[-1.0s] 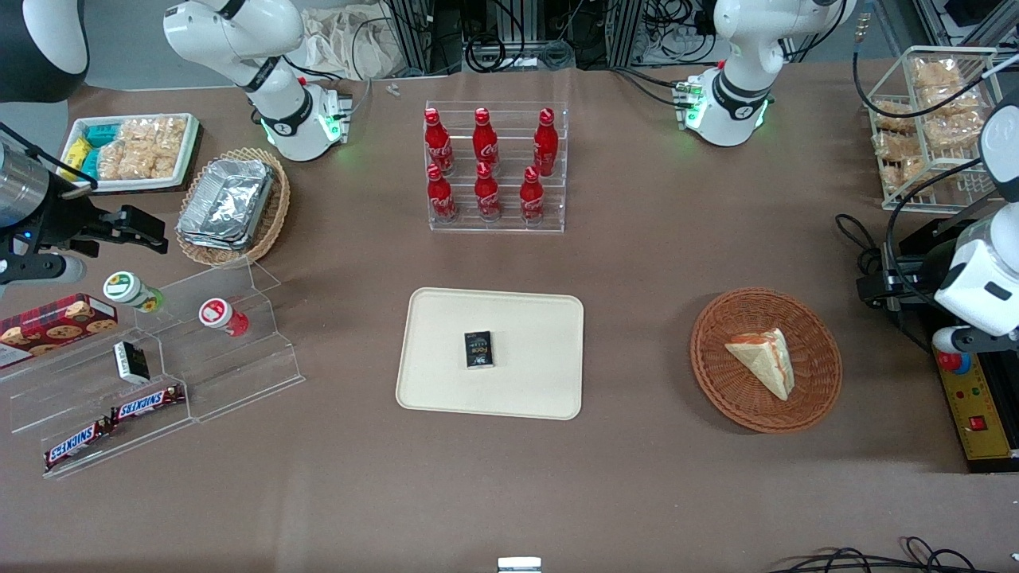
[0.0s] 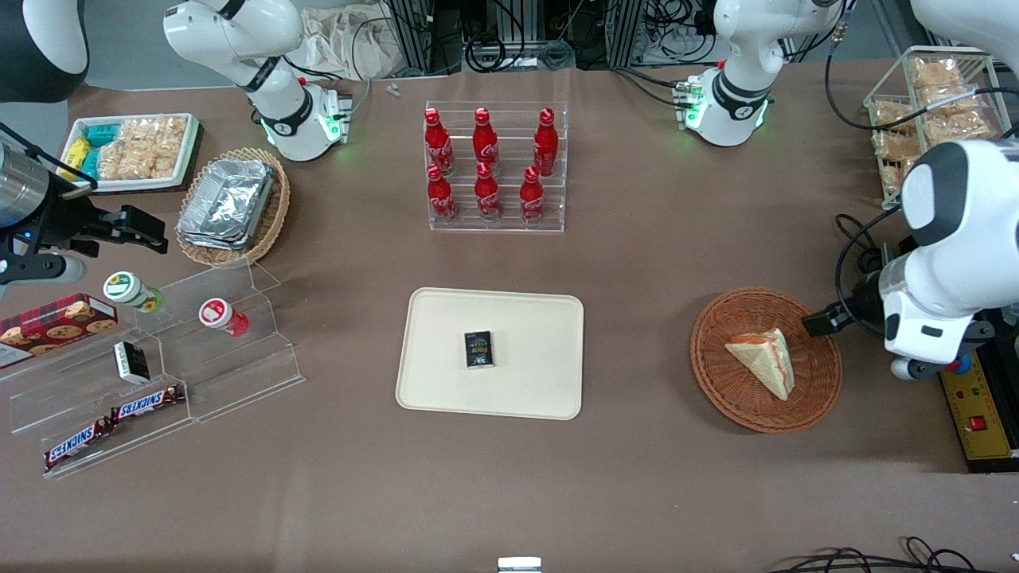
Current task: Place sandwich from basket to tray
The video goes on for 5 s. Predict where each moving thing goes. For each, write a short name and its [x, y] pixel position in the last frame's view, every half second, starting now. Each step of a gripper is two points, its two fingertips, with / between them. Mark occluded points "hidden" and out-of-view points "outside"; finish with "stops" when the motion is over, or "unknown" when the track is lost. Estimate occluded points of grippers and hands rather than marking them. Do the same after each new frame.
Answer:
triangular sandwich: [764, 360] [764, 360] [764, 360] [764, 360] [764, 360] [775, 357] [794, 352] [802, 345] [673, 361] [557, 384] [557, 384]
gripper: [812, 334]/[856, 307] [789, 361]/[823, 330] [771, 376]/[801, 345] [763, 374]/[792, 344] [758, 375]/[784, 346] [762, 370]/[772, 357] [781, 374]/[790, 366] [811, 340]/[819, 335] [681, 348]/[691, 348] [556, 375]/[565, 377] [544, 375]/[553, 376]

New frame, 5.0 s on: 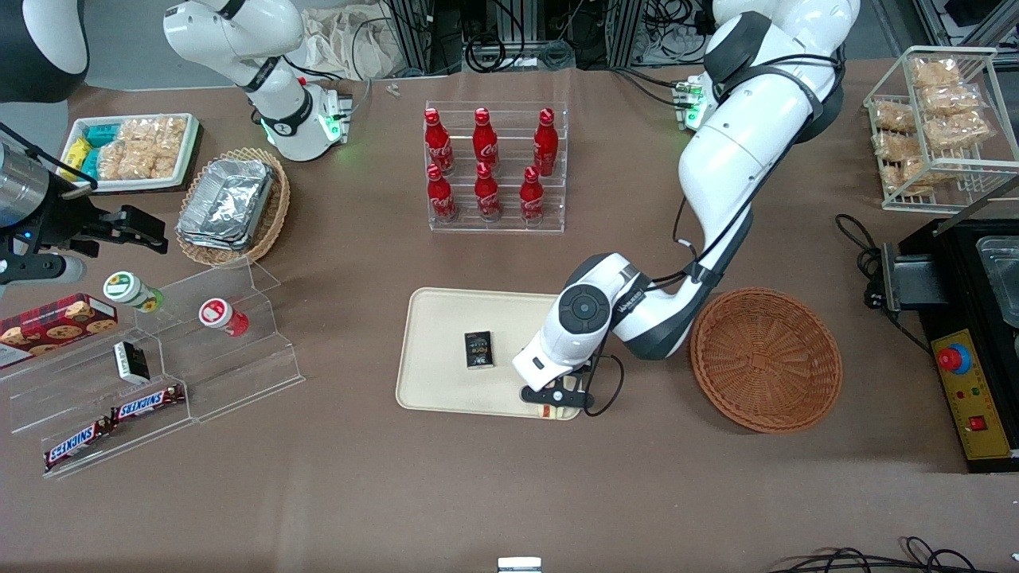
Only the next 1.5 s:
gripper: [545, 375]/[553, 376] [531, 381]/[563, 384] [622, 373]/[677, 367] [792, 308]/[851, 300]

